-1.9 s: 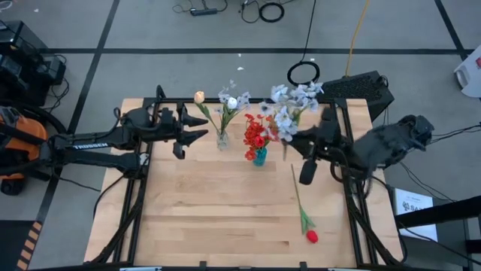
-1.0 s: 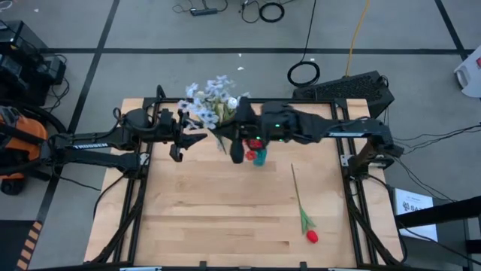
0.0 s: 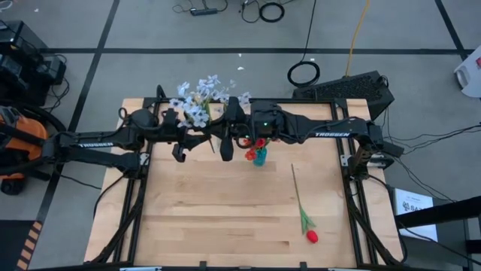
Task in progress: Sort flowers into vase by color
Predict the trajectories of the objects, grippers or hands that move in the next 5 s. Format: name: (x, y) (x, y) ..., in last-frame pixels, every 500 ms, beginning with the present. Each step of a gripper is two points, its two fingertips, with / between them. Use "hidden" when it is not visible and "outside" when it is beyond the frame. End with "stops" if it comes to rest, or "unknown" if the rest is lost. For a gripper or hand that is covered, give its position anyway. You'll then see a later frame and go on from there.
pale blue flower sprig: (200, 106) (200, 106) (201, 104) (202, 101) (207, 99) (218, 101) (213, 100) (211, 103) (211, 108) (208, 116) (208, 120)
robot's left gripper: (212, 127)/(210, 136) (212, 132)/(211, 133) (212, 129)/(211, 130) (211, 115)/(211, 116) (217, 117)/(217, 118) (227, 117)/(227, 118) (221, 116)/(221, 116) (218, 117)/(219, 119) (219, 120)/(220, 122) (217, 123)/(218, 125) (214, 125)/(217, 133)
robot's right gripper: (202, 125)/(202, 125) (202, 126)/(202, 126) (221, 125)/(223, 119) (281, 127)/(281, 126) (288, 172)/(288, 172) (289, 179)/(289, 179) (288, 180)/(288, 180) (287, 179)/(287, 179) stops

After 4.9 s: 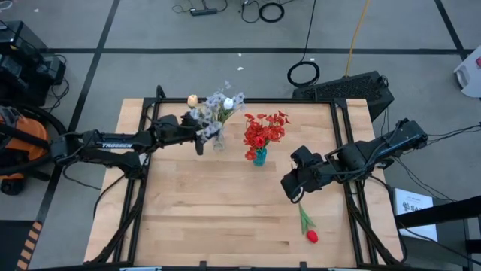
red tulip: (304, 215) (304, 215) (304, 215) (304, 215) (304, 215) (304, 215) (303, 214) (300, 212) (294, 193) (290, 155) (289, 139)
robot's left gripper: (214, 125)/(217, 132) (207, 127)/(210, 136) (200, 139)/(203, 148) (201, 160)/(204, 169) (204, 170)/(205, 180) (204, 171)/(206, 181) (205, 170)/(207, 180) (205, 170)/(207, 180) (205, 163)/(208, 172) (206, 155)/(210, 165) (206, 154)/(209, 165)
robot's right gripper: (285, 177)/(285, 177) (284, 173)/(284, 173) (295, 186)/(295, 186) (296, 189)/(295, 189) (301, 202)/(296, 201) (310, 207)/(307, 205) (303, 207)/(300, 206) (301, 210)/(300, 210) (289, 195)/(289, 195) (291, 146)/(291, 146) (270, 149)/(270, 148)

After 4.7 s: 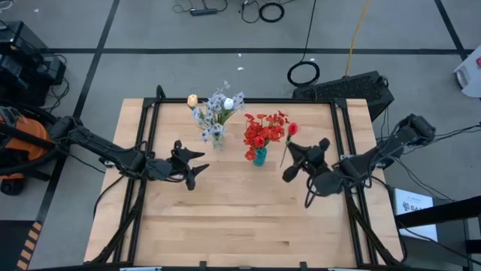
red tulip: (289, 140) (289, 138) (290, 136) (291, 134) (295, 134) (291, 132) (283, 133) (274, 134) (267, 138) (261, 143) (258, 146)
robot's right gripper: (289, 142)/(289, 142) (267, 141)/(267, 141) (272, 139)/(272, 139) (291, 140)/(291, 140) (295, 135)/(295, 135) (284, 133)/(284, 133) (281, 134)/(281, 134) (270, 133)/(270, 133) (263, 138)/(263, 138) (258, 144)/(258, 144) (257, 146)/(258, 146)

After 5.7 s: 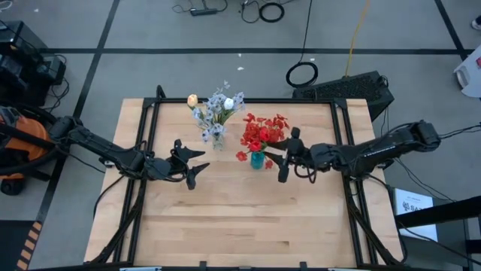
robot's left gripper: (206, 153)/(210, 164) (206, 153)/(210, 164) (205, 153)/(208, 164) (196, 149)/(197, 161) (186, 151)/(184, 163) (187, 149)/(187, 160) stops
robot's right gripper: (263, 152)/(266, 145) (279, 154)/(281, 148) (284, 160)/(284, 159) (286, 163)/(286, 163) (286, 163)/(286, 163) (286, 163)/(286, 163) (286, 163)/(286, 163) (287, 165)/(288, 165) (284, 173)/(284, 173) (291, 173)/(291, 173) (298, 168)/(298, 168)

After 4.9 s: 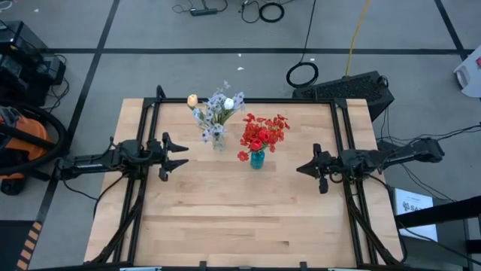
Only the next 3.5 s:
robot's right gripper: (296, 170)/(296, 170) (302, 160)/(302, 160) stops

